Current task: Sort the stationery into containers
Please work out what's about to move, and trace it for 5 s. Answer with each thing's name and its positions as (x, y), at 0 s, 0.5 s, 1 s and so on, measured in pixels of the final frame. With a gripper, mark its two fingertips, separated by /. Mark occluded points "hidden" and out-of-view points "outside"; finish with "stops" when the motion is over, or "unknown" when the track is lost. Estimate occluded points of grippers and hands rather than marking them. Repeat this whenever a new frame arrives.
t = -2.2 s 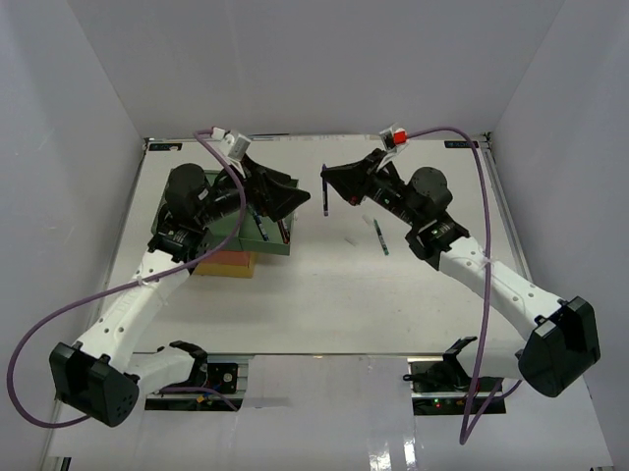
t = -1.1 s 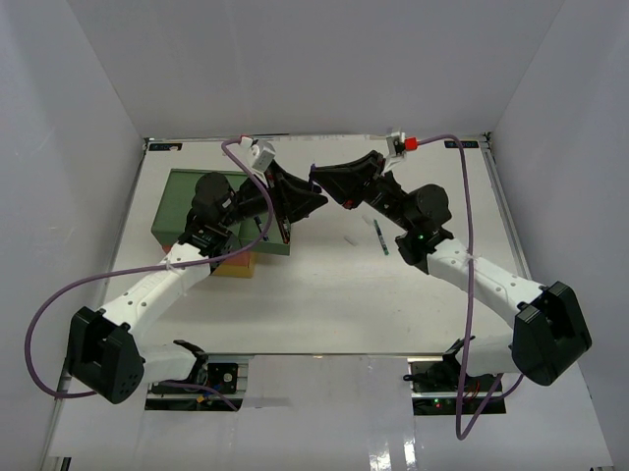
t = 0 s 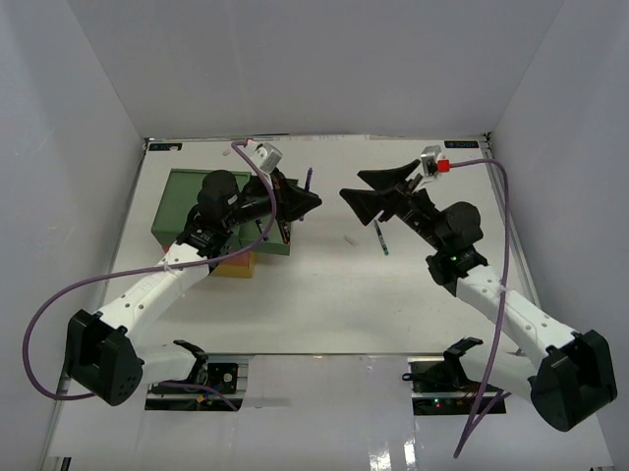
purple pen: (306, 194) (293, 181) (283, 185) (268, 189) (263, 187) (261, 186) (271, 191) (277, 194) (282, 197) stops
clear pen cap: (351, 240) (351, 240) (351, 240) (351, 240) hidden hidden hidden hidden (296, 162) (290, 161) (290, 156)
robot's left gripper: (319, 198)/(321, 199) (306, 184)/(308, 186) (294, 188)/(297, 189) (278, 191)/(280, 192) (271, 187)/(274, 189) (271, 187)/(273, 188) (282, 193)/(284, 194) (291, 199)/(292, 201) (294, 201)/(296, 203) stops
robot's right gripper: (342, 188)/(359, 172) (356, 204)/(382, 200) (356, 217)/(383, 210) (343, 233)/(362, 221) (344, 242)/(355, 234) (348, 238)/(351, 236) (349, 210)/(353, 208) (318, 156)/(322, 154) (296, 156)/(300, 154) (289, 157)/(292, 155) (289, 150)/(292, 148)

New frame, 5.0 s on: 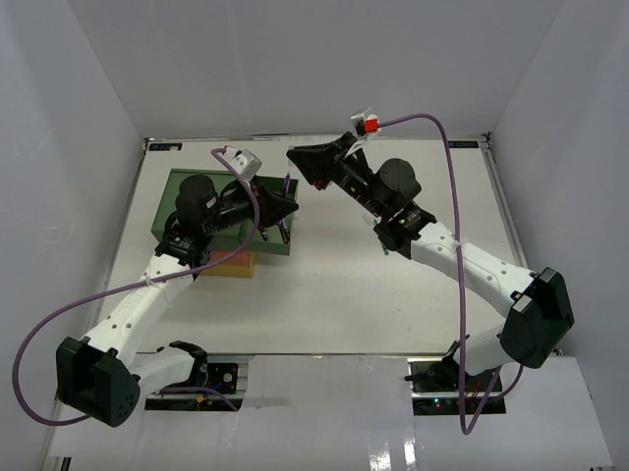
purple pen: (284, 198) (285, 198) (285, 198) (284, 198) (289, 196) (296, 192) stops
clear pen cap: (290, 156) (288, 159) (289, 162) (287, 167) (292, 164) (301, 162) (306, 161) (308, 163) (309, 167) stops
robot's left gripper: (297, 203)/(298, 204) (297, 204)/(298, 206) (296, 205)/(298, 206) (296, 203)/(297, 205) (301, 198)/(303, 200) (312, 193)/(313, 195) (316, 190)/(317, 192) (317, 194)/(318, 197) (316, 199)/(317, 201) stops
robot's right gripper: (289, 150)/(292, 148) (287, 153)/(290, 151) (287, 157)/(290, 155) (286, 161)/(289, 159) (291, 159)/(294, 156) (298, 157)/(301, 155) (298, 176)/(316, 162) (332, 186)/(359, 165) (312, 171)/(341, 149) (297, 163)/(320, 149) (299, 158)/(316, 148)

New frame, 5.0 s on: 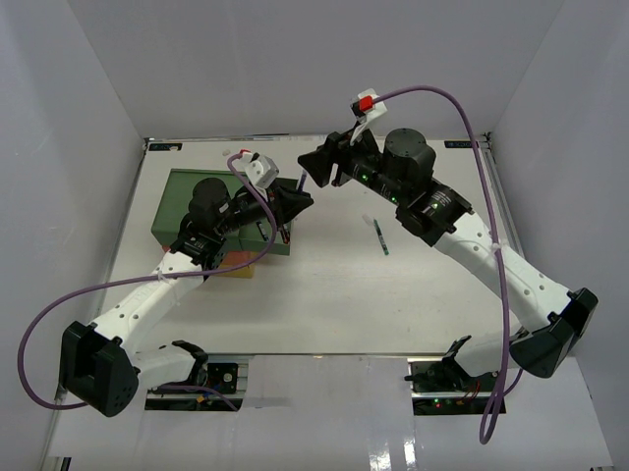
purple pen: (298, 195) (304, 198) (309, 198) (314, 197) (315, 197) (315, 196) stops
clear pen cap: (306, 168) (315, 172) (320, 172) (324, 171) hidden hidden hidden hidden hidden hidden hidden
robot's left gripper: (312, 197)/(313, 199) (317, 202)/(319, 204) (324, 203)/(326, 205) (326, 201)/(327, 204) (327, 200)/(328, 202) (327, 200)/(328, 202) (329, 201)/(331, 203) (328, 200)/(330, 202) (330, 200)/(331, 202) (328, 203)/(329, 205) (331, 198)/(332, 200)
robot's right gripper: (299, 158)/(316, 148) (299, 153)/(316, 146) (307, 153)/(321, 148) (311, 153)/(322, 149) (314, 156)/(318, 155) (314, 156)/(318, 155) (317, 161)/(320, 160) stops

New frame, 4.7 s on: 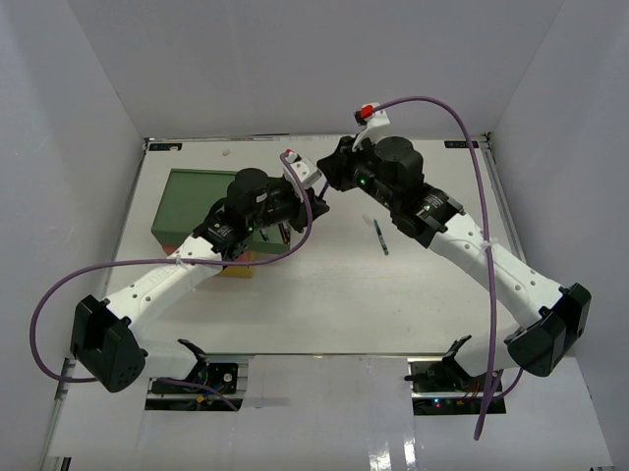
purple pen: (319, 200) (320, 195) (320, 195) (322, 195) (326, 210) (329, 220) (340, 232) (349, 237) (344, 229) (334, 219) (335, 215)
robot's left gripper: (328, 203)/(330, 205) (331, 197)/(333, 199) (331, 196)/(332, 198) (332, 198)/(334, 200) (338, 210)/(339, 213) (338, 226)/(340, 228) (344, 221)/(351, 233) (346, 217)/(356, 235) (324, 199)/(345, 218) (292, 186)/(318, 199) (329, 206)/(343, 218)
robot's right gripper: (317, 166)/(321, 165) (317, 162)/(321, 161) (317, 164)/(320, 163) (319, 166)/(322, 165) (324, 174)/(327, 173) (326, 190)/(329, 189) (327, 200)/(330, 199) (333, 200)/(335, 200) (331, 192)/(334, 191) (322, 177)/(324, 176) (325, 173)/(327, 173)

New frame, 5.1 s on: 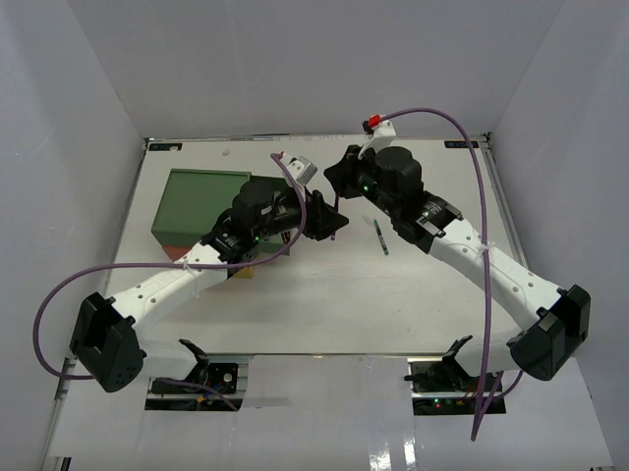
purple pen: (335, 214) (338, 210) hidden hidden (282, 221) stops
green pen: (380, 236) (380, 236) (380, 236) (380, 236) (380, 236) (380, 236) (381, 236) (382, 236) (390, 235) (371, 199) (356, 190)
robot's left gripper: (337, 210)/(348, 219) (349, 214)/(351, 216) (320, 206)/(322, 206) (274, 199)/(277, 199) (267, 195)/(286, 197) (261, 178)/(291, 184) (253, 182)/(284, 192) (253, 180)/(284, 190) (263, 183)/(292, 194) (303, 184)/(325, 194) (343, 189)/(364, 203)
robot's right gripper: (326, 170)/(329, 170) (329, 166)/(340, 165) (359, 159)/(393, 157) (382, 203)/(415, 203) (379, 224)/(412, 222) (377, 246)/(400, 242) (381, 253)/(395, 250) (383, 251)/(390, 250) (393, 252)/(395, 251) (372, 217)/(373, 216) (356, 212)/(357, 212)

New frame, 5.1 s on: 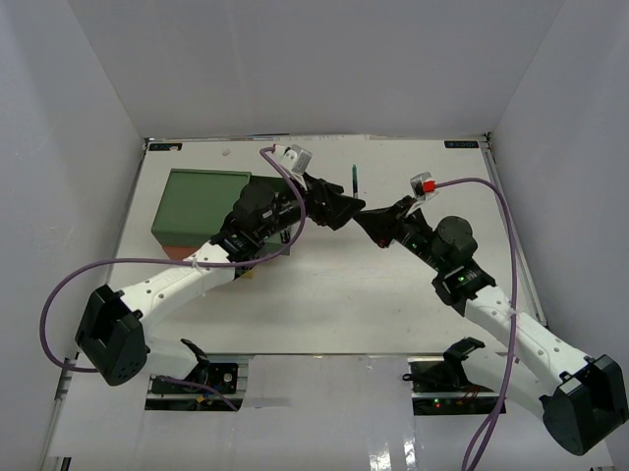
green pen: (355, 189) (352, 192) (351, 195) (348, 199) (321, 186) (298, 192) (289, 197) (289, 197) (291, 198) (295, 204) (304, 209)
clear pen cap: hidden hidden hidden (368, 220) hidden hidden hidden hidden hidden hidden (348, 161)
robot's left gripper: (344, 189)/(365, 202) (357, 189)/(368, 197) (363, 192)/(366, 195) (362, 195)/(364, 197) (327, 180)/(329, 181) (299, 191)/(301, 193) (294, 193)/(296, 195) (294, 193)/(296, 195) (295, 194)/(297, 196) (302, 201)/(304, 202) (312, 206)/(313, 208)
robot's right gripper: (355, 213)/(356, 212) (351, 216)/(353, 215) (351, 216)/(352, 216) (349, 220)/(355, 215) (361, 222)/(382, 216) (362, 215)/(380, 209) (362, 220)/(376, 215) (362, 220)/(371, 215) (364, 219)/(367, 218) (361, 203)/(364, 201) (350, 157)/(353, 156)

